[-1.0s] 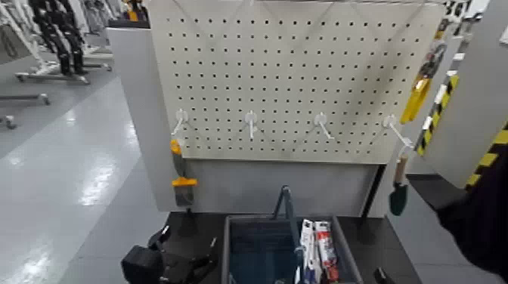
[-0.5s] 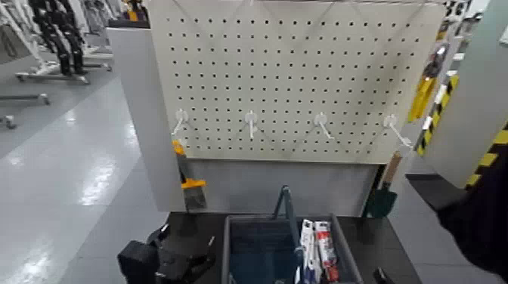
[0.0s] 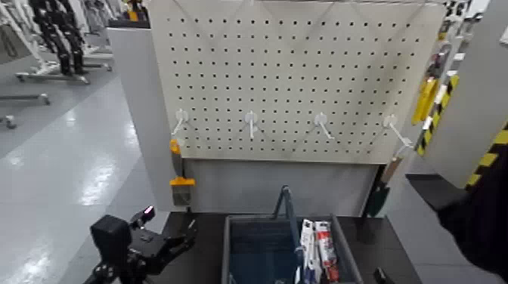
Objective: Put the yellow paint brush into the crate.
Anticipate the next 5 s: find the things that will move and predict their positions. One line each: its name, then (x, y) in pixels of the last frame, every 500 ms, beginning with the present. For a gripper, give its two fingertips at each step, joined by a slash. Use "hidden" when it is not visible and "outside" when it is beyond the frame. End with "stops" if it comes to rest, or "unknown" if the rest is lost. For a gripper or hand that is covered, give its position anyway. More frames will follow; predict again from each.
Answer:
yellow and gray paint brush: (180, 177) (189, 178) (186, 177) (183, 177) (187, 178) (181, 177) (188, 178) (190, 178) (189, 178) (194, 181) (218, 195)
robot's left gripper: (154, 213)/(195, 225) (142, 193)/(179, 208) (143, 182)/(174, 199) (152, 174)/(179, 192) (164, 162)/(187, 181) (178, 154)/(198, 175) (190, 160)/(200, 169) (195, 160)/(196, 161) (196, 162)/(198, 163) (193, 157)/(195, 158) (213, 157)/(214, 158)

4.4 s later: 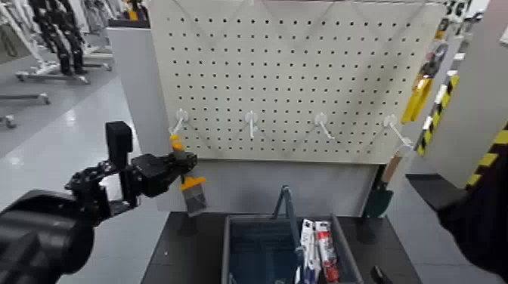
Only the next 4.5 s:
yellow and gray paint brush: (189, 178) (213, 193) (237, 207) (260, 225) (269, 243) (267, 254) (261, 259) (256, 263) stops
robot's left gripper: (193, 157)/(194, 158) (206, 157)/(208, 158) (233, 170)/(234, 171) (258, 198)/(259, 199) (271, 221)/(272, 222) (264, 221)/(275, 224) (242, 209)/(268, 216) (221, 192)/(255, 207) (197, 193)/(236, 211) (169, 219)/(212, 231)

